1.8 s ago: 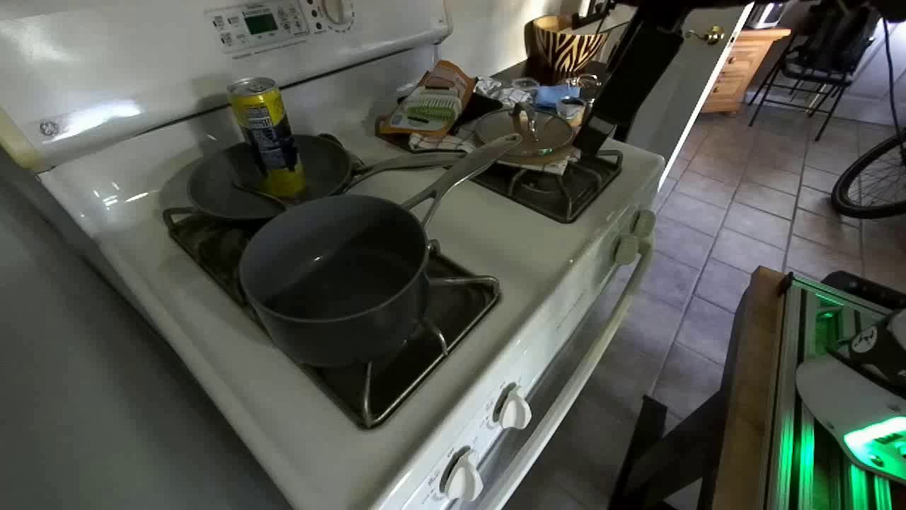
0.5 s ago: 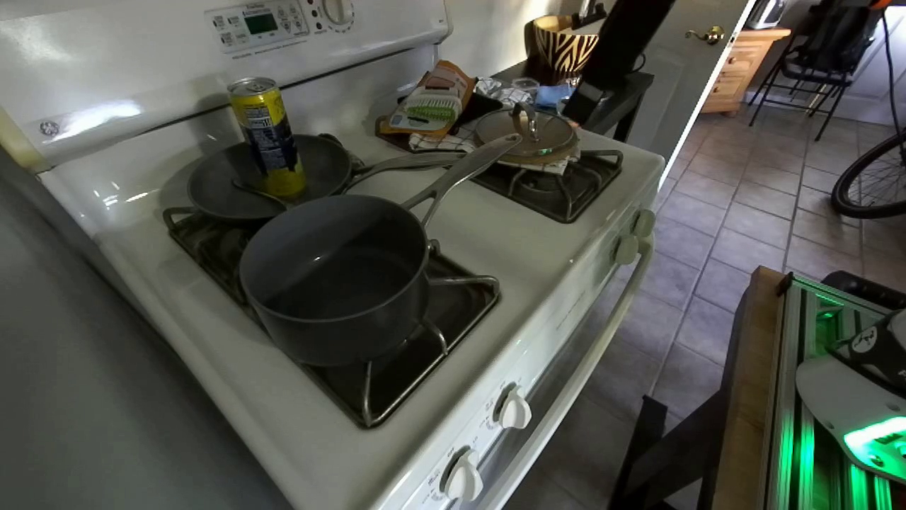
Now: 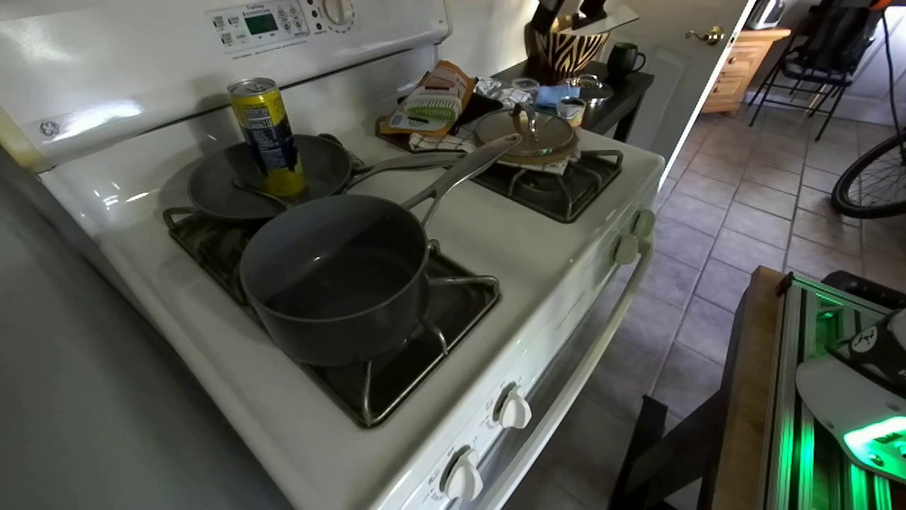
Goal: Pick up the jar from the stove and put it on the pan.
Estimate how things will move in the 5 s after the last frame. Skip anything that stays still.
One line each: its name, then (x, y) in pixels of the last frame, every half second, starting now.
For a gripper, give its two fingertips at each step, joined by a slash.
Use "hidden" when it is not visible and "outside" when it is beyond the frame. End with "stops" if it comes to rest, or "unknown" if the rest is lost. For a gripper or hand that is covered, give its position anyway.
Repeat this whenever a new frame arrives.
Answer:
gripper: (583, 12)/(539, 29) (557, 6)/(505, 12) (550, 6)/(495, 4) (481, 36)/(430, 34) (401, 71)/(347, 72) (395, 82)/(342, 82) (373, 117)/(323, 120) (356, 131)/(311, 134) (358, 141)/(313, 146) (352, 150)/(318, 154) (345, 149)/(322, 152)

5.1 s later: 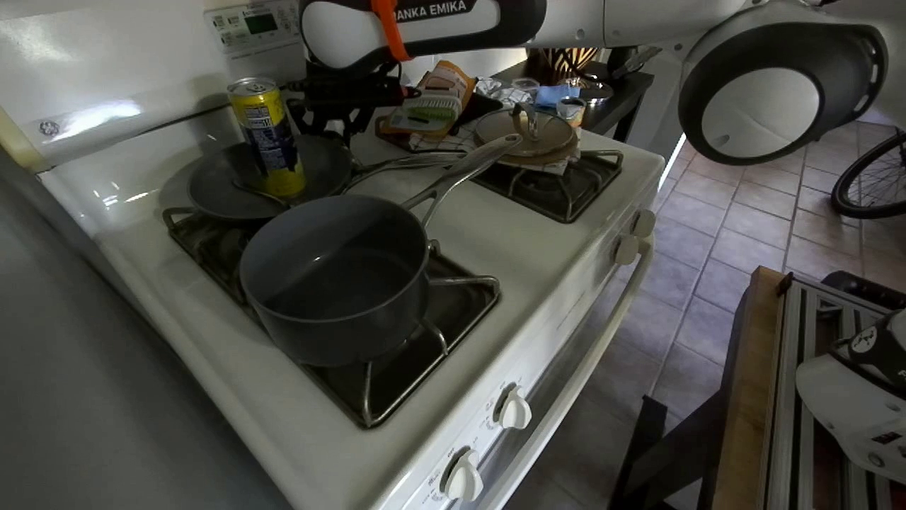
small clear glass jar: (327, 147) (335, 117) (344, 86) (339, 48) (305, 17) (267, 24) (236, 39) (226, 59) (227, 89) (228, 137) (232, 167)
gripper: (345, 148)/(322, 151) (372, 131)/(349, 138) (380, 91)/(356, 99) (343, 29)/(314, 35) outside outside (199, 15)/(164, 30) (189, 30)/(156, 46) (181, 71)/(153, 92) (181, 122)/(160, 145) (188, 156)/(171, 181)

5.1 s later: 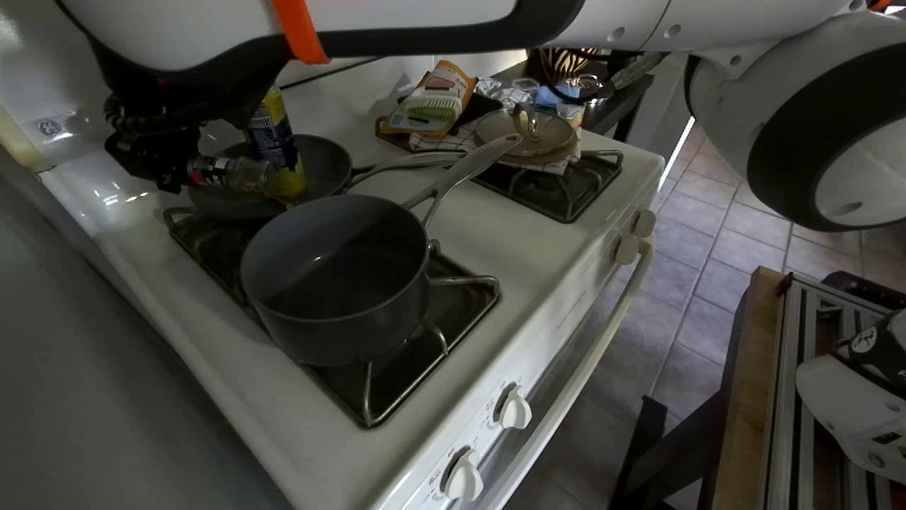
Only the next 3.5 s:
small clear glass jar: (234, 174) (245, 178) (257, 181) (274, 188) (265, 196) (261, 197) stops
yellow and blue drink can: (268, 137) (271, 137) (274, 136) (283, 135) stops
gripper: (190, 162)/(173, 187) (203, 172)/(188, 197) (218, 173)/(204, 198) (238, 185)/(226, 209) (247, 176)/(228, 214) (224, 131)/(192, 179) (205, 35)/(148, 83) outside

